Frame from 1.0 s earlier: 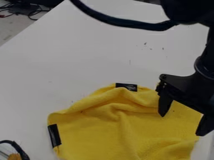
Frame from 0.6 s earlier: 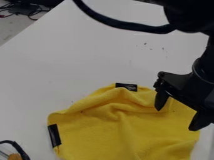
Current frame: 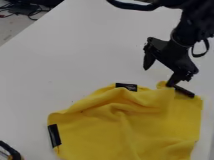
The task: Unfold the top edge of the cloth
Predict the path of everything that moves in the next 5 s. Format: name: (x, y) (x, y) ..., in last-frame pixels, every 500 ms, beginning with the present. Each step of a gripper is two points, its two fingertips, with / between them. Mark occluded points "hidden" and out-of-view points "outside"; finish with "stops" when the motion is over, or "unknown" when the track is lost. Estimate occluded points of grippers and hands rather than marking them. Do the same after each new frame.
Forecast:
yellow cloth with black tape: (127, 127) (127, 127) (127, 126) (126, 125) (126, 125) (126, 121) (125, 111) (119, 106) (117, 105) stops
black robot gripper: (145, 70)/(168, 86) (124, 73)/(145, 88) (119, 76)/(137, 89) (127, 78)/(138, 86) (134, 83)/(138, 86) (125, 72)/(128, 74) (111, 54)/(114, 55) (97, 48)/(100, 50) (95, 44)/(101, 49) (97, 35)/(112, 47) (113, 39)/(132, 51)

